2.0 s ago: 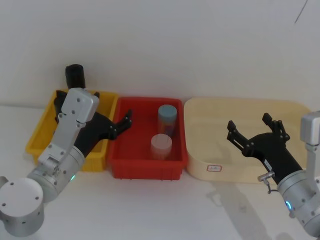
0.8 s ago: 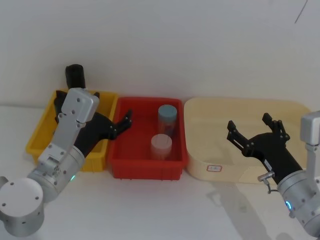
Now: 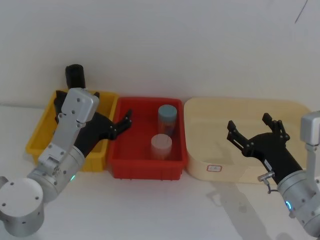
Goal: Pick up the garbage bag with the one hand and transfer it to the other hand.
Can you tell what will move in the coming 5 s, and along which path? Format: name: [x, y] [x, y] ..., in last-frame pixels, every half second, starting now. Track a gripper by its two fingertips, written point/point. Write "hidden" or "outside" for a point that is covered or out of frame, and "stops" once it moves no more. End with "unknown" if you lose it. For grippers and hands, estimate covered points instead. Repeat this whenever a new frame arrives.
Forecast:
robot's left gripper: [101, 92]/[132, 110] [108, 85]/[138, 105] [91, 63]/[120, 86] [37, 58]/[69, 81] outside/[31, 88] [1, 79]/[32, 92] [27, 84]/[54, 95] [43, 89]/[68, 99] [52, 92]/[76, 102] [55, 94]/[78, 103] [52, 96]/[76, 106]
robot's right gripper: [230, 121]/[264, 113] [228, 113]/[262, 104] [206, 97]/[239, 87] [184, 97]/[215, 87] [172, 102]/[202, 93] [165, 109]/[194, 100] [162, 114]/[190, 105] [158, 119]/[186, 109] [156, 122]/[183, 112] [153, 123]/[180, 114] [150, 125]/[177, 116]

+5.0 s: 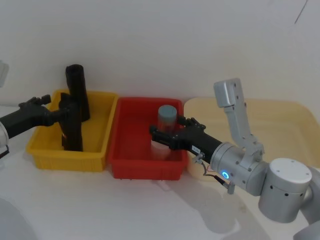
robot's left gripper: [52, 96]/[76, 106] [51, 87]/[75, 99] [48, 65]/[73, 77] [47, 66]/[73, 76] [55, 78]/[78, 89] [63, 85]/[86, 98] [55, 87]/[79, 99] [52, 88]/[77, 100] [53, 90]/[78, 102] [58, 94]/[82, 107] [60, 96]/[84, 109]

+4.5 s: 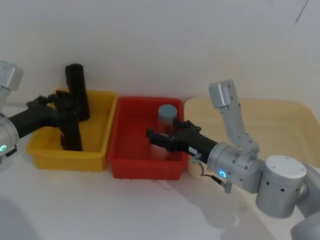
black garbage bag roll: [69, 121] [68, 121] [68, 121] [67, 121] [67, 121] [67, 121] [67, 121] [67, 121] [67, 120] [65, 120] [64, 116]
robot's left gripper: [58, 94]/[82, 107] [60, 96]/[84, 109] [60, 95]/[84, 108] [60, 95]/[84, 108] [60, 95]/[84, 108] [60, 95]/[84, 108] [60, 95]/[84, 108] [60, 95]/[84, 108] [60, 95]/[84, 108] [65, 97]/[80, 105] [66, 97]/[78, 104]
robot's right gripper: [147, 128]/[173, 118] [146, 128]/[172, 118] [148, 130]/[172, 119] [150, 136]/[174, 124] [148, 143]/[172, 130] [148, 146]/[170, 132] [150, 145]/[167, 135] stops

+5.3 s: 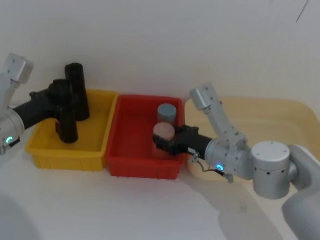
black garbage bag roll: [64, 110] [69, 71] [111, 70] [153, 68] [189, 67] [202, 70] [214, 74] [223, 76] stops
jar with pink lid: [162, 140] [183, 107] [215, 113] [247, 119] [273, 125] [274, 130] [275, 134] [276, 138] stops
robot's left gripper: [66, 87]/[78, 94] [70, 49]/[84, 57] [107, 20]/[120, 28] [157, 31]/[167, 40] [205, 44]/[213, 53] [228, 50]/[236, 60] [233, 52]/[241, 62] stops
robot's right gripper: [153, 135]/[169, 125] [177, 99]/[194, 90] [215, 81]/[234, 74] [247, 94]/[267, 90] [266, 118]/[287, 116] [267, 127]/[297, 125] [267, 124]/[298, 120] [256, 123]/[287, 115] [228, 117]/[256, 106] [219, 110]/[246, 97] [216, 107]/[243, 93]

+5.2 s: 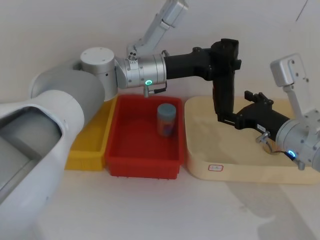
black garbage bag roll: [224, 76] [224, 76] [224, 76] [224, 76] [223, 76] [223, 76] [223, 74] [239, 71] [258, 88] [239, 108] [204, 134]
robot's left gripper: [235, 53]/[242, 62] [235, 53]/[242, 62] [235, 53]/[242, 62] [235, 53]/[242, 62] [235, 52]/[242, 62] [235, 53]/[242, 62] [234, 51]/[244, 65] [231, 48]/[246, 68] stops
robot's right gripper: [216, 106]/[244, 92] [217, 105]/[245, 91] [206, 102]/[234, 89] [203, 96]/[230, 84] [208, 91]/[224, 84] [209, 90]/[222, 84] [209, 89]/[222, 84] [225, 87]/[238, 82] [241, 102]/[254, 100] [226, 118]/[239, 114] [213, 126]/[235, 118]

